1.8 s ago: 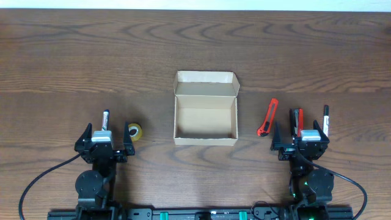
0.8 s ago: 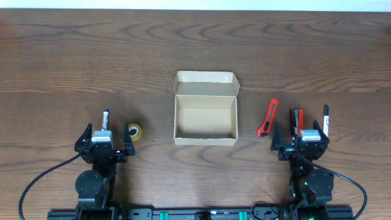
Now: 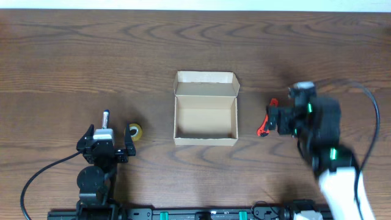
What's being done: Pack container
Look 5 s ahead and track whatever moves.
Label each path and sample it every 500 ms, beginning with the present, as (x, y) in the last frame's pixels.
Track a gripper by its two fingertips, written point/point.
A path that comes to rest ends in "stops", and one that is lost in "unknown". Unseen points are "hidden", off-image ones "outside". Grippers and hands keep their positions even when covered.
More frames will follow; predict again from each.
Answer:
red utility knife: (268, 118) (268, 118) (268, 118) (268, 118) (269, 118) (268, 117) (262, 102) (233, 105) (216, 113) (208, 115) (208, 118)
robot's right gripper: (268, 107)/(300, 105) (258, 102)/(287, 106) (259, 116)/(284, 128) (257, 120)/(282, 132) (269, 124)/(275, 128) (269, 123)/(270, 123) (264, 108)/(264, 108) (234, 115)/(234, 115) (219, 122)/(219, 121) (217, 111)/(218, 111) (218, 121)/(218, 120)

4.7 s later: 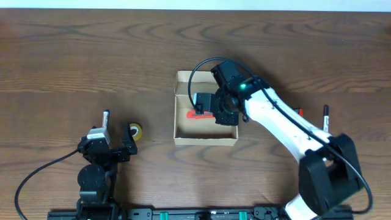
red and black stapler: (297, 123) (297, 123) hidden hidden hidden (297, 123) (297, 124) (297, 124) (296, 123) (272, 111) (241, 110)
robot's right gripper: (217, 114)/(217, 114) (217, 121)/(217, 121) (216, 131)/(217, 111) (218, 74)/(244, 53) (304, 78)/(334, 88) (291, 108)/(317, 116) (289, 115)/(314, 121) (289, 118)/(304, 122) (296, 119)/(297, 119) (268, 89)/(269, 89) (232, 111)/(232, 110)

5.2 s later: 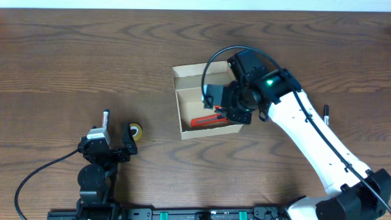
red and black stapler: (229, 109) hidden (211, 117) (209, 122) (210, 125) stops
robot's right gripper: (223, 109)/(223, 108) (207, 110)/(207, 109) (210, 119)/(210, 118) (210, 126)/(208, 120) (208, 124)/(206, 115) (195, 96)/(194, 77) (266, 57)/(284, 53) (317, 88)/(338, 94) (333, 110)/(354, 116) (327, 113)/(348, 117) (316, 121)/(338, 125)

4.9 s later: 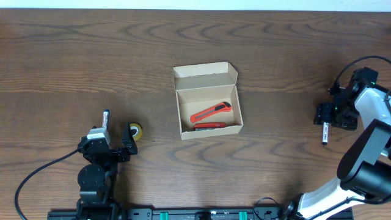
black and white marker: (326, 125) (326, 125) (325, 124) (323, 123) (310, 109) hidden hidden hidden hidden (210, 120) (210, 120)
robot's left gripper: (97, 126)/(128, 125) (97, 126)/(128, 125) (97, 126)/(128, 125) (97, 126)/(128, 125) (97, 126)/(128, 125) (97, 126)/(128, 125) (97, 126)/(128, 125) (97, 126)/(128, 125) (97, 126)/(128, 125) (97, 126)/(128, 125) (99, 134)/(129, 130)
robot's right gripper: (317, 122)/(338, 125) (315, 118)/(341, 122) (310, 121)/(336, 126) (325, 122)/(325, 122) (308, 110)/(308, 110) (246, 66)/(246, 66) (214, 103)/(214, 103) (211, 112)/(211, 112) (211, 121)/(209, 117) (203, 121)/(201, 104) (220, 82)/(236, 60)

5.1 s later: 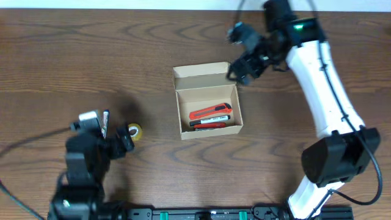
yellow tape roll: (134, 132) (134, 132) (134, 132) (134, 132) (134, 132) (133, 133) (138, 134) (145, 135) (143, 132) (149, 117) (189, 103)
robot's left gripper: (95, 126)/(126, 122) (98, 119)/(130, 117) (121, 115)/(150, 118) (130, 123)/(157, 128) (131, 132)/(157, 137) (135, 132)/(160, 137) (139, 133)/(163, 137) (152, 136)/(152, 136) (149, 136)/(150, 137) (150, 107)/(151, 107) (205, 113)/(206, 114)
robot's right gripper: (233, 74)/(253, 56) (296, 57)/(323, 55) (292, 65)/(318, 64) (292, 74)/(318, 74) stops

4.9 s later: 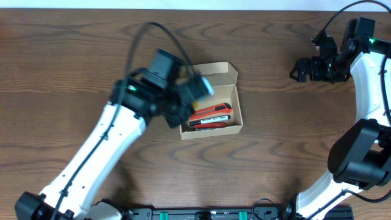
yellow tape roll: (189, 103) hidden hidden hidden hidden (197, 107) stops
robot's left gripper: (197, 110)/(197, 111) (217, 109)/(217, 109) (213, 118)/(213, 119) (205, 108)/(206, 122) (195, 99)/(202, 117) (125, 68)/(154, 88) (87, 110)/(118, 113) (90, 122)/(119, 122) (93, 127)/(120, 126) (101, 128)/(121, 127) (106, 129)/(116, 128)

